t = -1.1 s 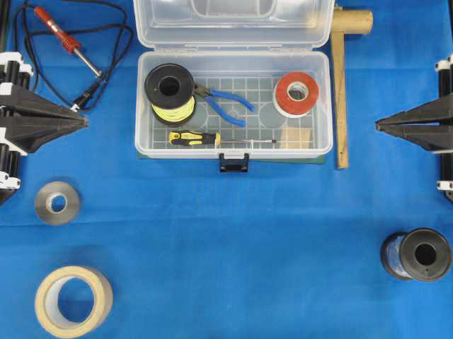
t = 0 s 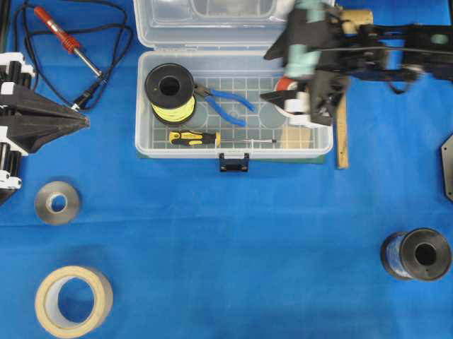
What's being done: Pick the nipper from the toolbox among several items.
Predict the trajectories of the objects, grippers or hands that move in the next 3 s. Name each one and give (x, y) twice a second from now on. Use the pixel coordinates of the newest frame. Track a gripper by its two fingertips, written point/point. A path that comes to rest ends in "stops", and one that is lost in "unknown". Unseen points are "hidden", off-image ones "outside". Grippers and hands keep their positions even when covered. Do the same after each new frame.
blue-handled nipper pliers: (222, 102) (222, 102) (222, 102) (229, 114) (239, 135) (234, 217) (234, 224)
robot's right gripper: (260, 98)/(268, 54) (232, 106)/(239, 72) (231, 97)/(232, 88) (235, 78)/(237, 68) (260, 132)/(261, 120) (253, 216)/(252, 205) (252, 224)/(252, 213)

